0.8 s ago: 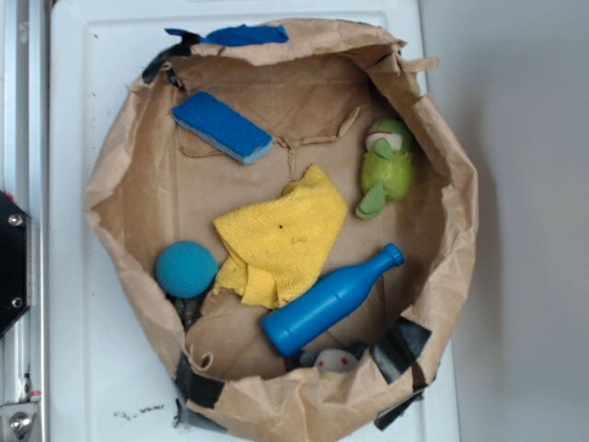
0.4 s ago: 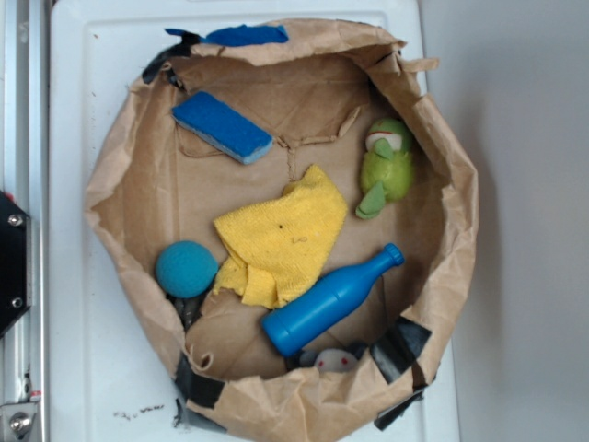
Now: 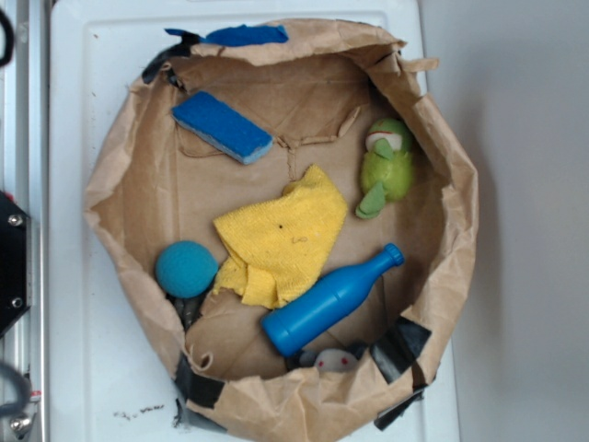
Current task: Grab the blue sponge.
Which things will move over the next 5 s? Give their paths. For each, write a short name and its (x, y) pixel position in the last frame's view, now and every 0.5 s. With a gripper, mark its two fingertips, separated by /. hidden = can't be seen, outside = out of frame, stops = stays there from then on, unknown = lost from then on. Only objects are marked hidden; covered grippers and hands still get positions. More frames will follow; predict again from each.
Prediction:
black robot gripper: outside (72, 216)/(78, 138) (128, 219)/(137, 140) (199, 223)/(209, 142) (239, 216)/(254, 138) (235, 192)/(256, 125) (230, 168)/(258, 112) (230, 181)/(261, 127) (230, 189)/(262, 136) (227, 190)/(259, 137) (238, 206)/(269, 153)

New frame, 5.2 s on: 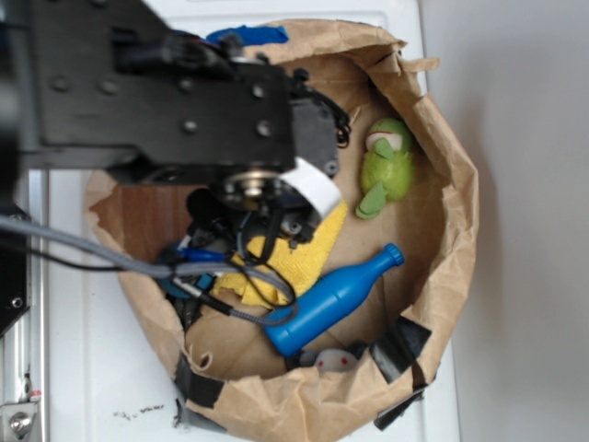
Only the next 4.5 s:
blue sponge: hidden (222, 127) (222, 127) (222, 127) (222, 127) (222, 127) (221, 129) (225, 139) (257, 195) (290, 179)
black robot gripper: (245, 214)/(276, 161) (233, 166)/(258, 111) (212, 143)/(235, 92) (212, 148)/(235, 98) (220, 149)/(243, 99) (218, 151)/(239, 106) (221, 146)/(236, 114) (228, 159)/(243, 124) (264, 221)/(277, 173) (313, 205)/(305, 143)

